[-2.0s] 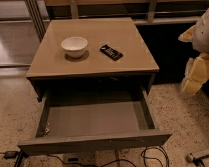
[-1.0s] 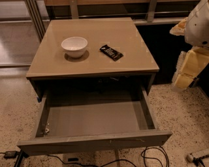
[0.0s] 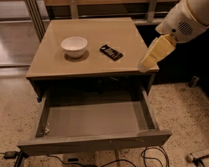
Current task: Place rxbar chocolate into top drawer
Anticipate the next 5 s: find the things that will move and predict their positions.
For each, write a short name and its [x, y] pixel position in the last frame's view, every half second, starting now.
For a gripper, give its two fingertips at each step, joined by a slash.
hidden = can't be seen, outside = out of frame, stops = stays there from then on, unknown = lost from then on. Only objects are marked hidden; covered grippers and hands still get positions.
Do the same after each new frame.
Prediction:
robot gripper: [142, 69]/[156, 29] [139, 69]/[154, 29] [132, 68]/[147, 29] [124, 62]/[139, 28] [116, 56]/[132, 27] [110, 52]/[125, 26] [108, 52]/[122, 27] [106, 54]/[119, 32] [105, 56]/[118, 35] [104, 57]/[117, 37] [104, 58]/[116, 39]

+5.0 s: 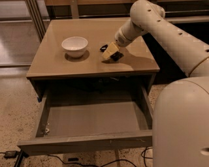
black rxbar chocolate bar: [112, 53] [112, 52] [113, 52] [113, 51] [113, 51] [114, 49] [119, 45] [124, 44] [129, 47] [133, 56] [132, 62]
robot gripper: [104, 58]/[116, 39] [105, 56]/[114, 42] [107, 54]/[112, 44] [108, 53]/[111, 47] [107, 52]/[110, 47] [108, 51]/[111, 45] [113, 46]/[117, 41] [118, 46]/[122, 40] [124, 49]/[127, 42] [127, 58]/[130, 50] [127, 64]/[130, 55]

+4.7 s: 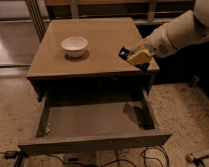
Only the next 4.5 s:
black rxbar chocolate bar: [134, 59] [132, 63] [124, 72] [116, 88] [109, 99] [105, 106] [102, 108] [100, 109] [99, 110] [99, 112]
robot gripper: [128, 61]/[132, 52] [126, 65]/[129, 56] [119, 76]/[122, 66] [112, 88]/[113, 82] [106, 98]/[107, 93] [101, 105]/[103, 101] [98, 107]/[99, 103] [96, 107]/[97, 104] [95, 109]/[98, 102] [94, 112]/[98, 100]

